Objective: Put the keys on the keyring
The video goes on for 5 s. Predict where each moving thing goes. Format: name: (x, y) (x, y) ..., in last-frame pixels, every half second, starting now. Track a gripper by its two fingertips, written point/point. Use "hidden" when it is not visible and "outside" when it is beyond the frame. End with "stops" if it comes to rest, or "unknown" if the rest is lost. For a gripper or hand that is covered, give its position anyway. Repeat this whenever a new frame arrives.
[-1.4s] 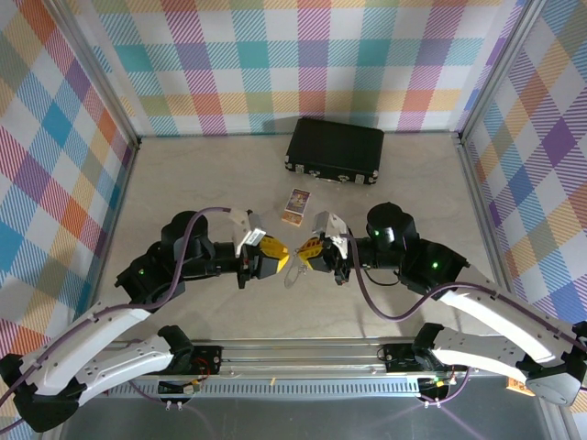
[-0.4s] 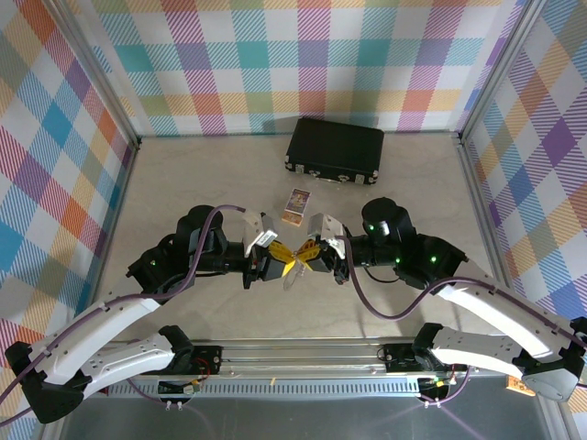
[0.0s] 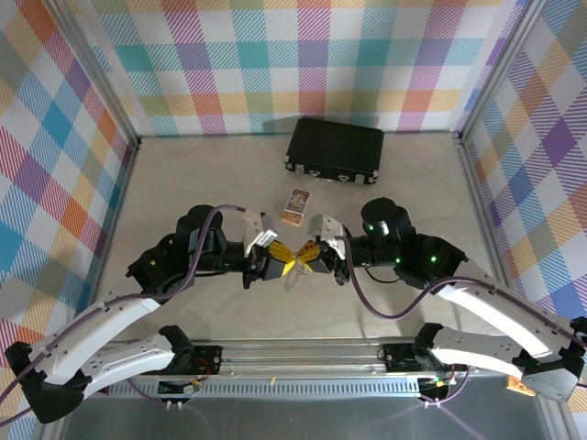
metal keyring plate with rings: (294, 274) (297, 270) (299, 267) (301, 263) (297, 267) (300, 267) (302, 270) (301, 273) (298, 278) stops
robot's left gripper: (293, 257)/(295, 262) (295, 258)/(296, 259) (297, 251)/(297, 252) (297, 243)/(297, 243) (298, 246)/(298, 247) (298, 245)/(298, 246) (299, 247)/(299, 247) (299, 248)/(299, 248) (291, 246)/(293, 254) (297, 259)/(298, 263) (297, 261)/(297, 263)
robot's right gripper: (299, 258)/(299, 257) (300, 259)/(300, 258) (298, 266)/(301, 249) (311, 253)/(315, 239) (309, 246)/(311, 238) (312, 250)/(315, 237) (306, 247)/(308, 240) (303, 249)/(303, 248) (300, 254)/(301, 253) (300, 261)/(300, 260) (300, 262)/(300, 262)

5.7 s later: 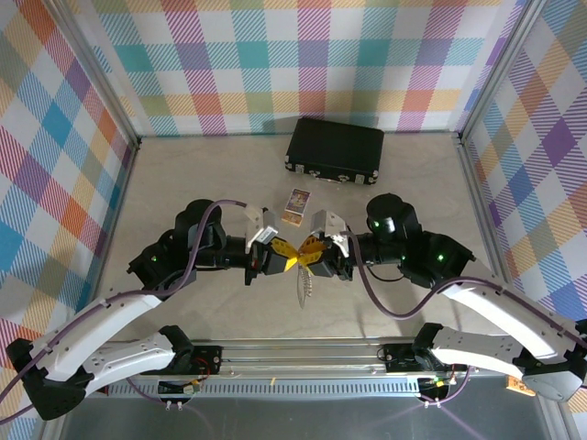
metal keyring plate with rings: (303, 282) (300, 268) (303, 267) (300, 270) (298, 270) (299, 273) (296, 269) (296, 269) (296, 273) (299, 273) (300, 278)
robot's right gripper: (299, 262)/(300, 253) (298, 259)/(300, 244) (305, 253)/(307, 242) (309, 253)/(311, 246) (308, 252)/(308, 252) (317, 258)/(320, 244) (308, 256)/(310, 244) (304, 253)/(305, 246) (304, 251)/(304, 250) (301, 255)/(301, 255) (302, 262)/(302, 262)

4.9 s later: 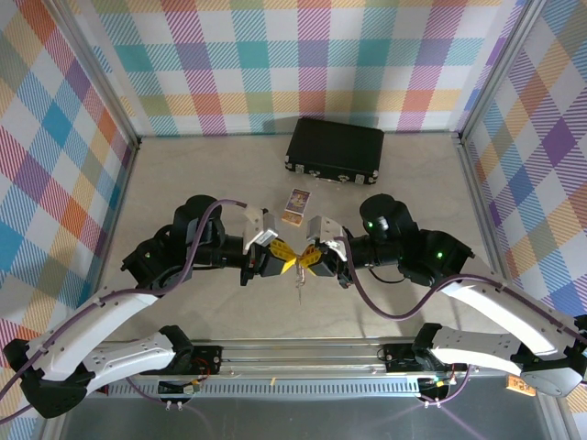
red-headed key: (302, 259) (304, 256) (306, 253) (307, 251) (307, 254) (307, 254) (307, 249) (305, 246) (303, 247) (303, 253) (305, 252)
robot's left gripper: (295, 257)/(296, 260) (297, 261)/(297, 262) (299, 253)/(299, 253) (302, 248)/(302, 249) (301, 247)/(301, 250) (300, 255)/(300, 255) (301, 243)/(301, 244) (299, 243)/(299, 244) (293, 245)/(295, 251) (297, 247)/(298, 253) (300, 255)/(300, 256)
robot's right gripper: (302, 261)/(302, 261) (301, 261)/(301, 261) (302, 260)/(303, 254) (305, 252)/(305, 251) (305, 251)/(305, 250) (304, 256)/(304, 256) (304, 251)/(306, 245) (303, 249)/(303, 248) (300, 245)/(300, 244) (301, 254)/(301, 254) (302, 258)/(302, 257)

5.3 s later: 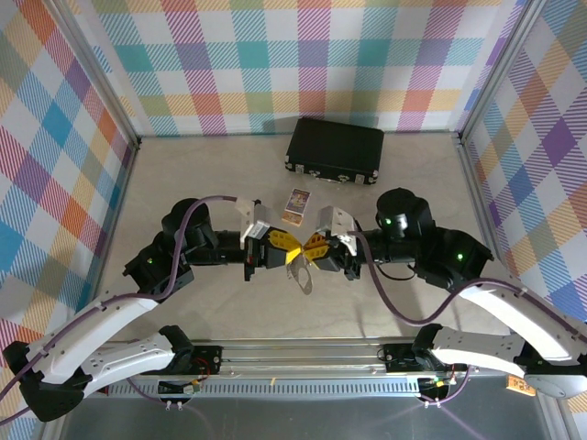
red-headed key: (306, 250) (309, 249) (305, 252) (304, 256) (306, 248) (305, 247) (304, 249) (303, 253) (302, 260) (301, 266) (305, 263)

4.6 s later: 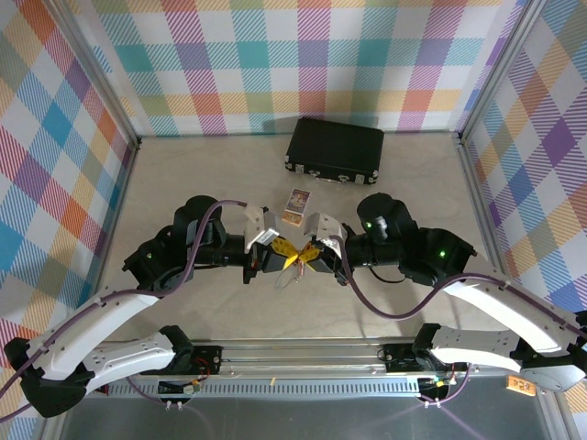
metal keyring plate with rings: (289, 274) (291, 271) (294, 271) (298, 274) (295, 274) (295, 271) (297, 268) (297, 265) stops
red-headed key: (300, 266) (307, 262) (309, 260) (305, 261) (302, 263) (304, 258) (307, 253) (309, 250) (308, 251) (310, 247) (304, 247)
robot's left gripper: (297, 254)/(297, 255) (300, 246)/(300, 247) (306, 241)/(306, 242) (301, 244)/(301, 246) (297, 255)/(298, 256) (298, 248)/(298, 249) (304, 243)/(304, 244) (304, 241)/(304, 242) (302, 241)/(302, 242) (300, 237)/(300, 237) (296, 236)/(296, 237)
robot's right gripper: (302, 257)/(302, 257) (302, 252)/(303, 245) (309, 246)/(309, 245) (304, 248)/(304, 248) (301, 258)/(301, 257) (301, 257)/(302, 249) (305, 256)/(306, 245) (305, 260)/(308, 239) (308, 261)/(314, 232) (312, 267)/(320, 238) (310, 273)/(317, 245)

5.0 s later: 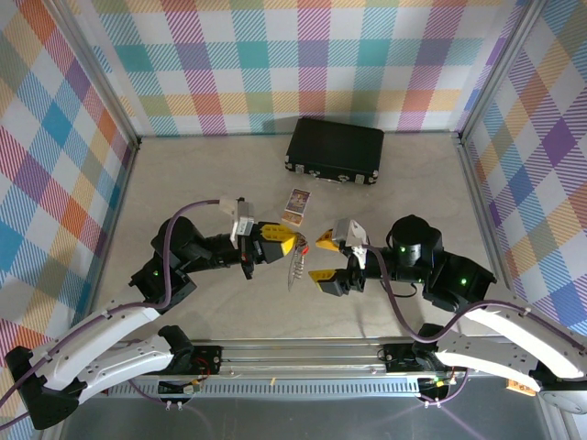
metal keyring plate with rings: (296, 262) (296, 263) (291, 268) (287, 271) (284, 271) (285, 270) (288, 270) (288, 262) (286, 250) (286, 236) (315, 225)
robot's left gripper: (296, 236)/(296, 237) (297, 237)/(297, 238) (297, 237)/(297, 237) (297, 237)/(297, 238) (300, 245)/(300, 246) (298, 250)/(299, 251) (295, 254)/(296, 255) (294, 248)/(294, 249) (280, 234)/(297, 258) (252, 226)/(281, 244) (245, 233)/(275, 249)
robot's right gripper: (310, 273)/(317, 246) (301, 266)/(307, 242) (296, 259)/(299, 247) (296, 252)/(297, 251) (300, 255)/(300, 253) (301, 255)/(301, 254) (301, 252)/(302, 251) (301, 244)/(301, 243) (297, 231)/(298, 230) (299, 222)/(300, 222) (316, 208)/(316, 207)

